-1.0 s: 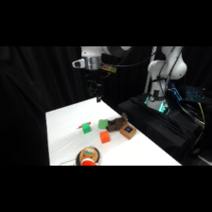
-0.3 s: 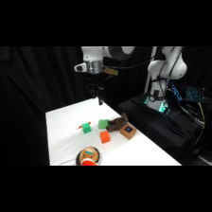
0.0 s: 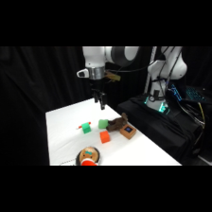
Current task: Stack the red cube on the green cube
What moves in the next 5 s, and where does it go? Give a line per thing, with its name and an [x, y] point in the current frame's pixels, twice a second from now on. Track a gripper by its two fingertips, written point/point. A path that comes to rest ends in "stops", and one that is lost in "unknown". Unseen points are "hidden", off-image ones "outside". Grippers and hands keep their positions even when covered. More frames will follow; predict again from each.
red cube: [105, 137] [105, 137] [105, 137] [105, 137] [105, 137] [105, 137] [105, 137] [105, 137] [104, 135] [104, 131] [103, 128]
black robot gripper: [103, 109]/[96, 102] [105, 118]/[99, 110] [107, 127]/[101, 118] [107, 132]/[102, 123] [108, 136]/[103, 126] [108, 138]/[104, 128] [109, 141]/[105, 131] [107, 141]/[105, 133] [106, 139]/[104, 132] [105, 136]/[103, 129] [104, 132]/[103, 127]

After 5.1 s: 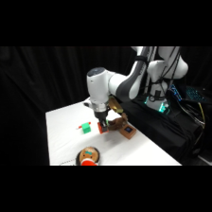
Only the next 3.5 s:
red cube: [103, 127] [96, 122] [89, 116] [85, 116] [83, 120] [84, 121] [85, 122] [85, 123]
black robot gripper: [104, 132]/[102, 126] [97, 126]/[96, 121] [89, 120]/[89, 115] [85, 120]/[85, 115] [83, 123]/[83, 118] [83, 125]/[84, 119] [84, 126]/[85, 120] [84, 128]/[85, 121]

